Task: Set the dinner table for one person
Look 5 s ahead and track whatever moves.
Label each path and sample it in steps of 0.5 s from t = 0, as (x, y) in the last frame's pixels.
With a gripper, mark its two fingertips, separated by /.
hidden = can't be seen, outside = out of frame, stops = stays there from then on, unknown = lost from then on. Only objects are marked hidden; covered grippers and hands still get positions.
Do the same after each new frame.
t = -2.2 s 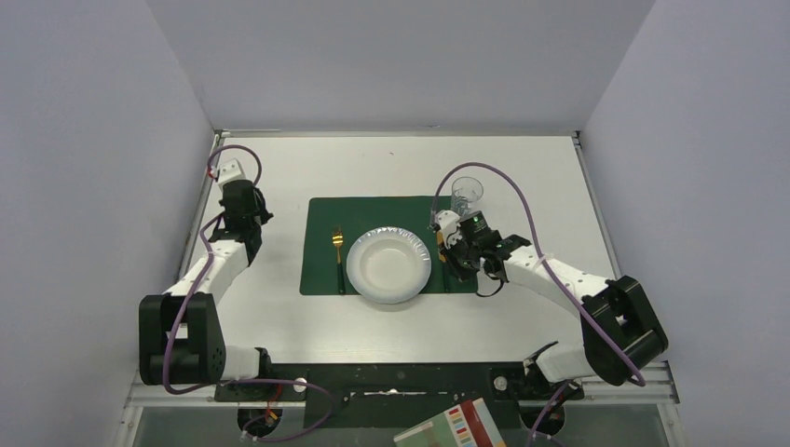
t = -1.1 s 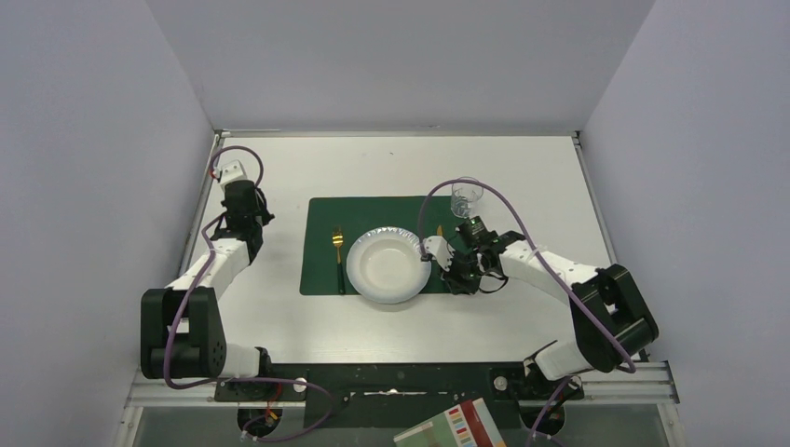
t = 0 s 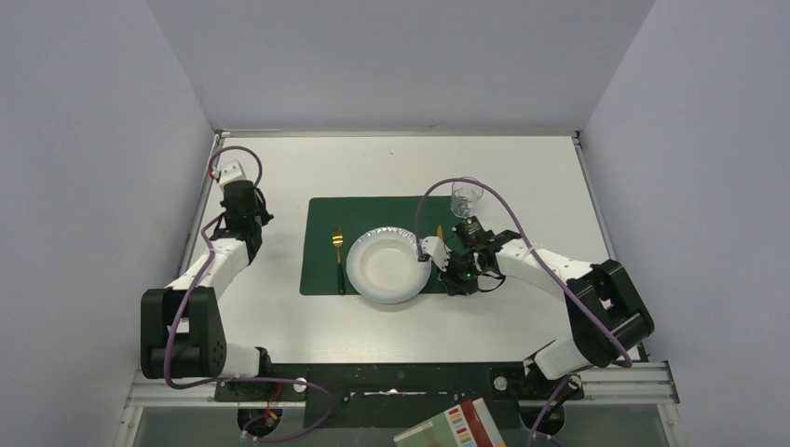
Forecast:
robot's right gripper: (448, 295)/(448, 295) (447, 296)/(447, 296) (440, 258)/(440, 258) (372, 287)/(372, 287) (347, 295)/(347, 295) (345, 303)/(345, 303) (345, 306)/(345, 306) (341, 297)/(341, 297) stops

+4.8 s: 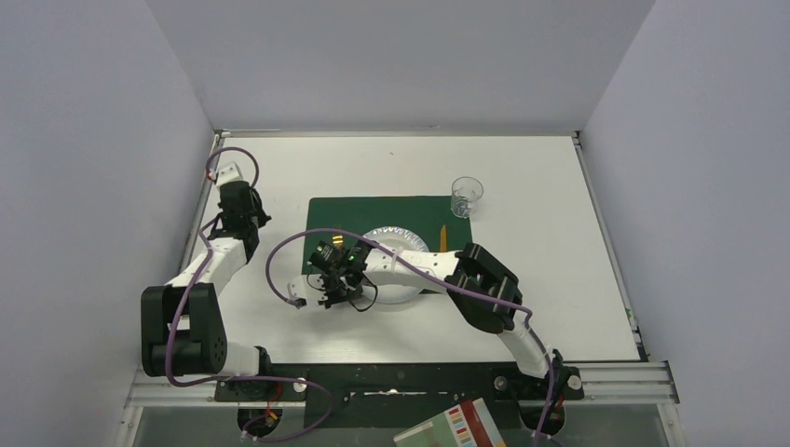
robot's left gripper: (256, 212)/(256, 212) (256, 214)/(256, 214) (256, 216)/(256, 216) (256, 216)/(256, 216) (248, 220)/(260, 215) (222, 209)/(251, 198) (219, 210)/(246, 198) (222, 212)/(249, 201) (296, 237)/(296, 237) (320, 275)/(320, 275) (350, 283)/(350, 283)
robot's right gripper: (345, 298)/(345, 298) (344, 298)/(344, 298) (342, 297)/(342, 297) (341, 297)/(341, 297) (316, 249)/(316, 229) (575, 134)/(615, 140) (547, 183)/(584, 191) (565, 189)/(600, 200) (559, 188)/(594, 199) (549, 197)/(583, 205) (546, 197)/(578, 203)

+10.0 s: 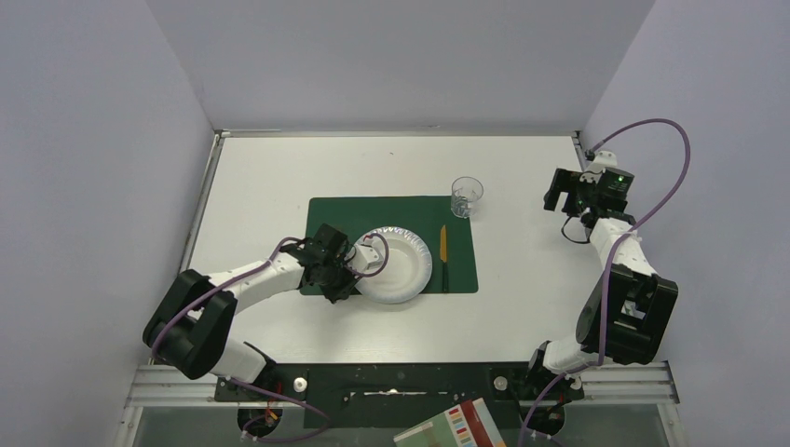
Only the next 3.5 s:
robot's left gripper: (346, 298)/(346, 298) (344, 298)/(344, 298) (343, 298)/(343, 298) (345, 293)/(345, 293) (345, 294)/(345, 294) (349, 279)/(349, 279) (347, 240)/(347, 240) (233, 221)/(233, 221)

